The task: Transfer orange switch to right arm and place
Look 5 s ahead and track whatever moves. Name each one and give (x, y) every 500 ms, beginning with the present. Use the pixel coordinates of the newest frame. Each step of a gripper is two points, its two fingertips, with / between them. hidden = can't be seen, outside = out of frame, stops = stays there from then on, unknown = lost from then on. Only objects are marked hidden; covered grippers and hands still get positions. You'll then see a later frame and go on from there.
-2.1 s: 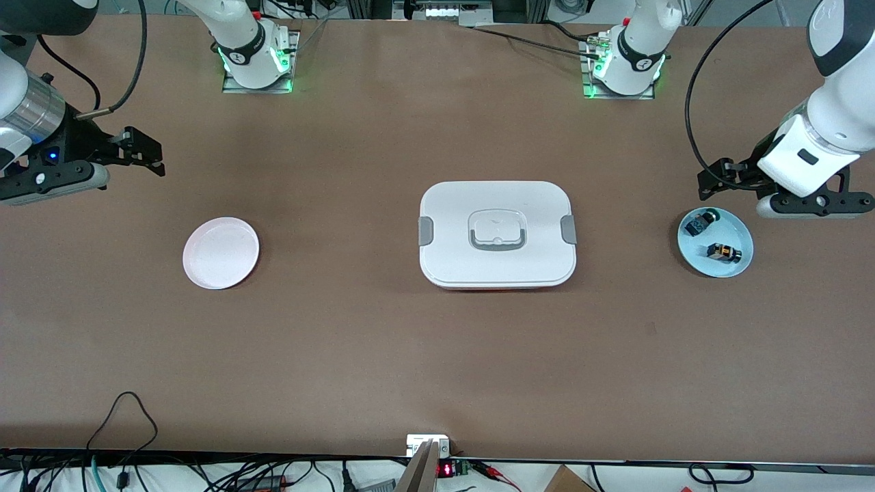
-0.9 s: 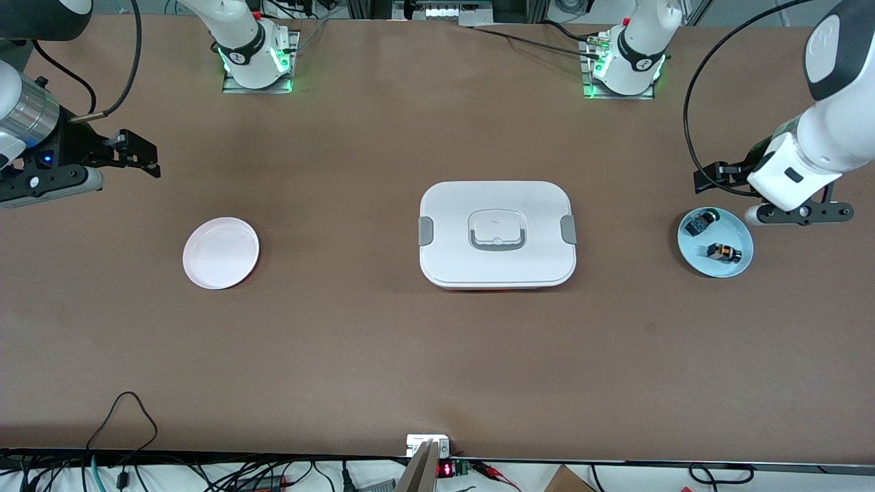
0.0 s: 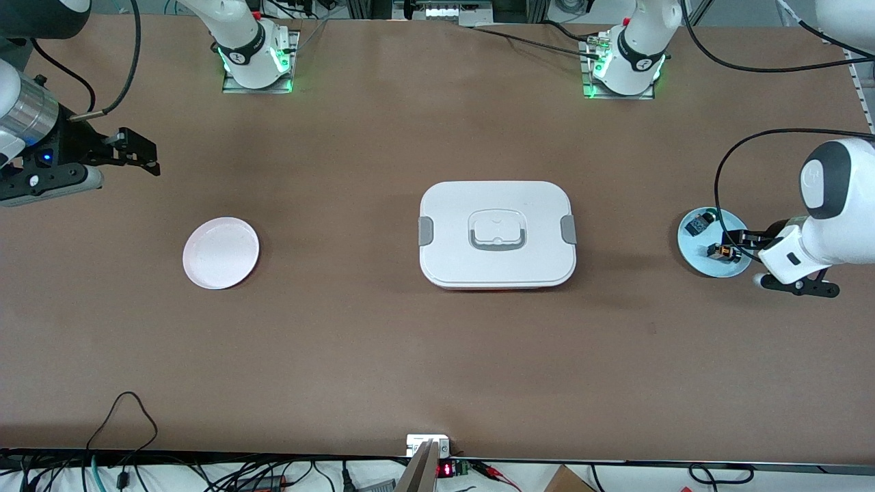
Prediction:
orange and black switch: (723, 253) (723, 253) (723, 253) (722, 250) (722, 246) (726, 236) (699, 229) (661, 223) (582, 228) (498, 240) (469, 234)
robot's left gripper: (725, 242)/(769, 247) (725, 251)/(765, 261) (709, 251)/(746, 261) (708, 249)/(744, 259) (709, 250)/(735, 258) (711, 241)/(738, 251) (704, 219)/(728, 235) (653, 210)/(664, 233) (585, 210)/(577, 242) (490, 221)/(485, 261) (434, 205)/(429, 245)
robot's right gripper: (103, 184)/(156, 173) (99, 185)/(153, 173) (62, 183)/(122, 173) (61, 180)/(121, 171) (67, 181)/(126, 172) (77, 185)/(135, 175) (81, 187)/(139, 176) (82, 187)/(140, 177) (88, 194)/(145, 184) (113, 199)/(168, 186) (143, 194)/(192, 176)

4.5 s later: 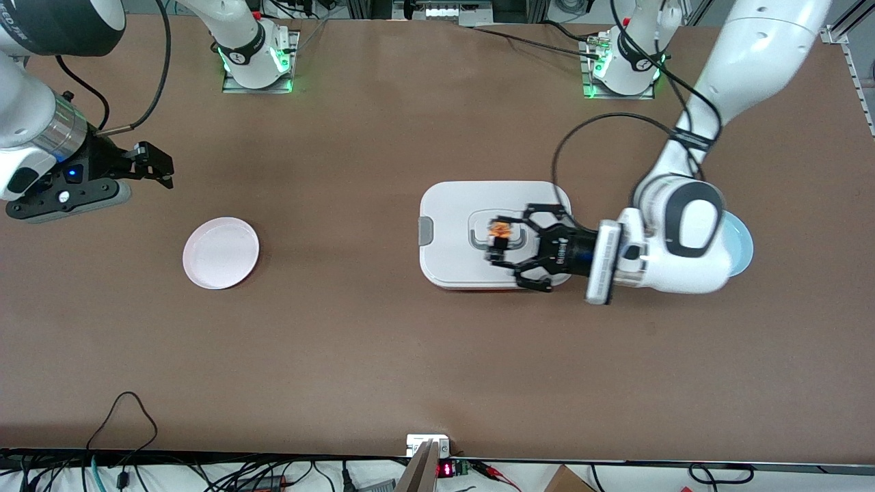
orange and black switch: (499, 241) (471, 234) (442, 228) (431, 225) (431, 225) (431, 225) (431, 225) (431, 225) (431, 225) (428, 226) (398, 235)
robot's left gripper: (495, 221)/(489, 260) (435, 206)/(431, 245) (428, 204)/(425, 244) (428, 204)/(424, 244) (428, 204)/(424, 244) (428, 204)/(424, 243) (428, 204)/(424, 243) (428, 205)/(424, 244) (428, 205)/(424, 244) (427, 205)/(423, 244) (435, 199)/(430, 250)
robot's right gripper: (112, 199)/(168, 186) (138, 195)/(188, 178) (257, 191)/(274, 172) (330, 218)/(333, 212) (402, 219)/(407, 222) (432, 207)/(438, 211) (435, 209)/(441, 213) (437, 211)/(441, 214) (439, 212)/(441, 214) (438, 212)/(440, 214) (421, 222)/(423, 224)

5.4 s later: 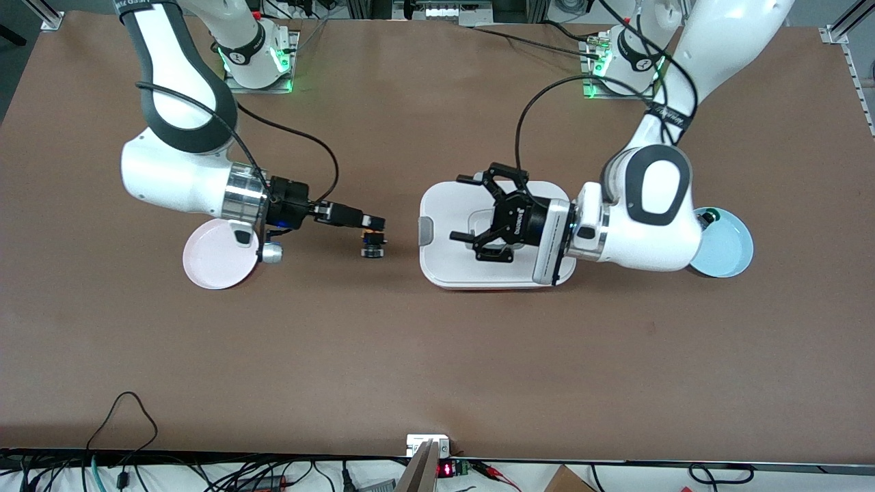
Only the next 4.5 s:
orange and black switch: (372, 243) (306, 244) (232, 252) (216, 254) stops
robot's left gripper: (457, 180)/(450, 232) (493, 143)/(493, 195) (572, 126)/(584, 175) (643, 156)/(676, 193) (675, 166)/(725, 191) (703, 167)/(760, 171) (709, 174)/(766, 176) stops
robot's right gripper: (378, 226)/(383, 226) (304, 231)/(314, 228) (220, 246)/(233, 243) (206, 249)/(219, 246) (210, 250)/(223, 247) (196, 254)/(225, 248) (165, 248)/(206, 238) (128, 223)/(177, 210) (109, 209)/(162, 196) (113, 203)/(164, 189)

